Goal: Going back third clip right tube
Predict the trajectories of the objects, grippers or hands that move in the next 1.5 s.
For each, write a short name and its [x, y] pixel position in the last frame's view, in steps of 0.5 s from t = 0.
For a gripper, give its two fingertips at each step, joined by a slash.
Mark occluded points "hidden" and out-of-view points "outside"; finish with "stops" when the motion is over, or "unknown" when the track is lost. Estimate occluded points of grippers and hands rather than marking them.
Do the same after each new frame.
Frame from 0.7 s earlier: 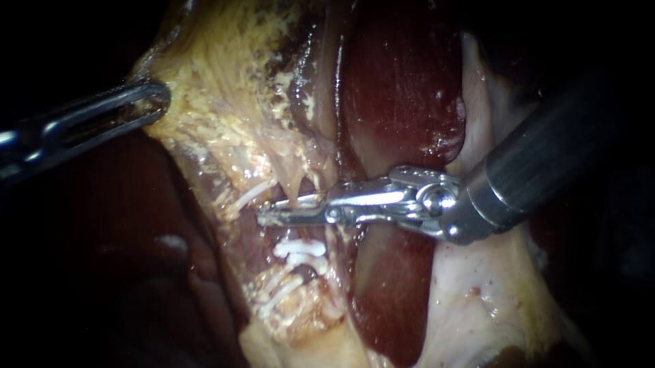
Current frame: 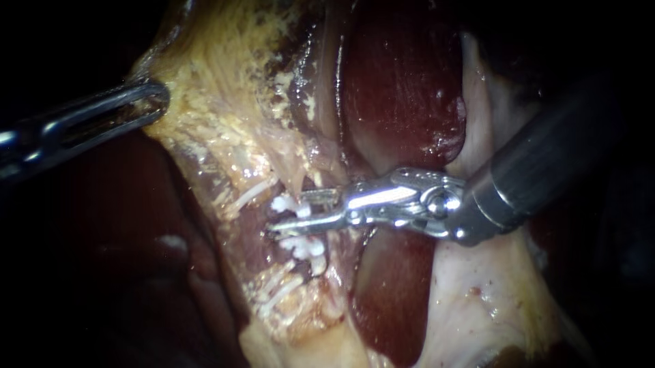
right gripper: [270, 228]/[300, 196] [288, 234]/[308, 192] [352, 239]/[350, 179] [389, 234]/[384, 166]

